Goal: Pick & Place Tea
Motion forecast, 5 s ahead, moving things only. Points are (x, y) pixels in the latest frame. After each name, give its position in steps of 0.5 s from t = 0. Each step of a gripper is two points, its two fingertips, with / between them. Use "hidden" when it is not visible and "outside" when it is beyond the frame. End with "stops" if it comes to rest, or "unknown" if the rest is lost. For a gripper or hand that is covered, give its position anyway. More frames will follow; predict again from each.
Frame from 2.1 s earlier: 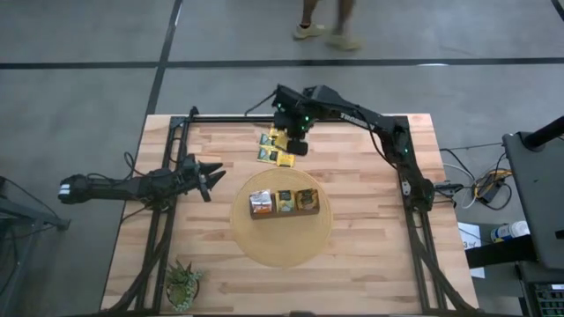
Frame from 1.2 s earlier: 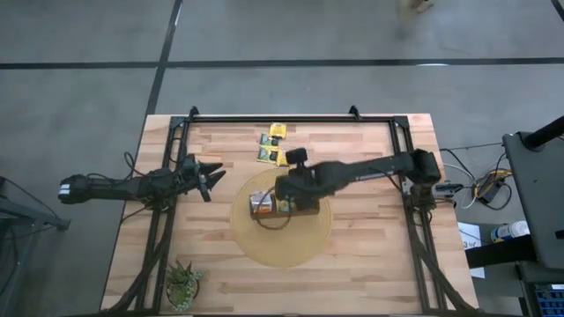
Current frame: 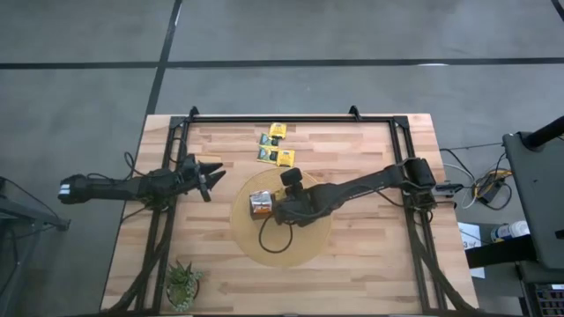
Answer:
robot's left gripper: (223, 167)/(226, 174) (223, 167)/(226, 174) (223, 167)/(226, 174) (223, 167)/(226, 174) (223, 167)/(226, 174) (223, 167)/(226, 174) (223, 167)/(226, 174) (223, 167)/(226, 174) (223, 167)/(226, 174) (223, 165)/(226, 171) (206, 141)/(211, 147)
robot's right gripper: (290, 192)/(289, 190) (286, 198)/(284, 190) (284, 214)/(284, 214) (288, 205)/(288, 205) (291, 207)/(291, 207) (289, 194)/(289, 194) (285, 197)/(285, 197) (284, 185)/(284, 185) (289, 173)/(289, 173) (329, 157)/(329, 157) (367, 144)/(367, 144)

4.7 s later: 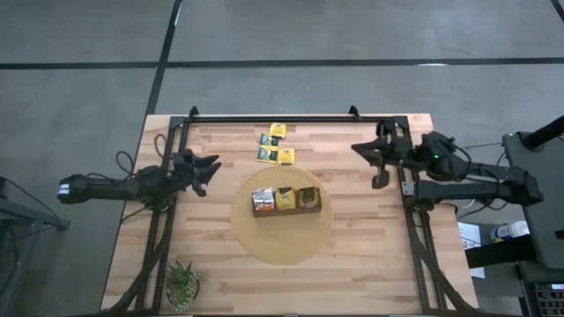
robot's left gripper: (221, 159)/(224, 165) (211, 146)/(214, 151) (214, 148)/(217, 154) (217, 152)/(218, 157) (216, 150)/(218, 156) (225, 148)/(227, 156) (243, 146)/(248, 153) (253, 134)/(259, 140) (265, 131)/(271, 137) (274, 128)/(280, 135) (270, 125)/(275, 131)
robot's right gripper: (349, 147)/(349, 147) (375, 146)/(375, 146) (380, 155)/(380, 155) (366, 164)/(366, 164) (358, 170)/(358, 170) stops

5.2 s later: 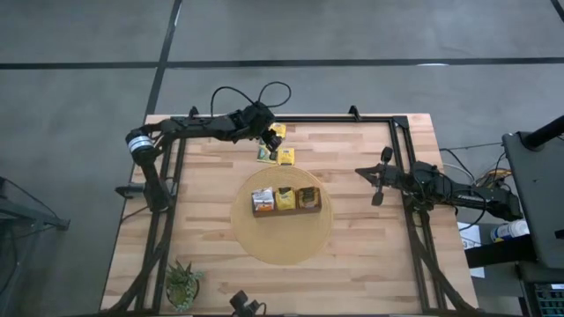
robot's left gripper: (270, 125)/(275, 131) (273, 125)/(278, 131) (259, 128)/(264, 134) (257, 131)/(263, 136) (260, 137)/(266, 141) (262, 139)/(263, 139) (262, 132)/(262, 132) (259, 136)/(259, 136) (269, 153)/(269, 153) (280, 175)/(280, 175) (292, 189)/(293, 189)

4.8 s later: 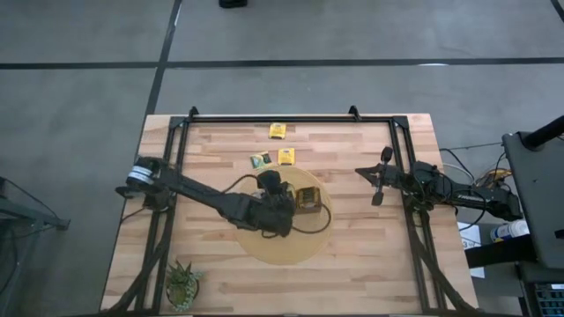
robot's left gripper: (287, 184)/(287, 184) (294, 191)/(294, 191) (290, 195)/(290, 195) (289, 197)/(289, 197) (290, 205)/(290, 205) (290, 200)/(289, 207) (293, 195)/(292, 203) (286, 178)/(288, 187) (287, 184)/(288, 195) (286, 196)/(286, 206) (289, 196)/(289, 206)

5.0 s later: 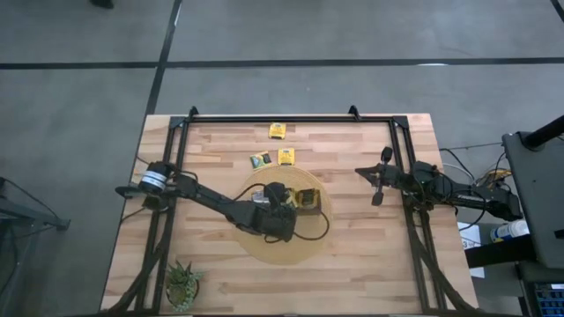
robot's left gripper: (289, 196)/(289, 206) (287, 190)/(286, 199) (288, 201)/(285, 210) (293, 201)/(290, 211) (290, 187)/(289, 196) (289, 183)/(289, 192) (284, 157)/(285, 168) (262, 145)/(266, 154) (258, 148)/(262, 157) (260, 148)/(264, 156) (260, 154)/(264, 161)

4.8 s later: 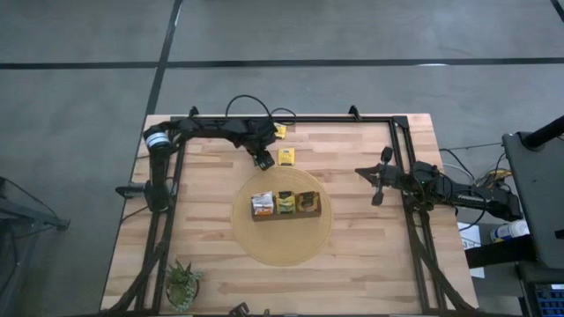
green tea packet: (261, 160) (260, 159) (259, 158) hidden hidden hidden hidden (278, 199) (282, 196) stops
robot's left gripper: (260, 153)/(264, 160) (262, 156)/(262, 156) (258, 149)/(258, 149) (264, 146)/(264, 146) (284, 158)/(284, 158) (290, 181)/(290, 181) (284, 202)/(284, 202) (287, 205)/(287, 205) (285, 197)/(285, 197) (286, 193)/(286, 193) (289, 192)/(287, 192)

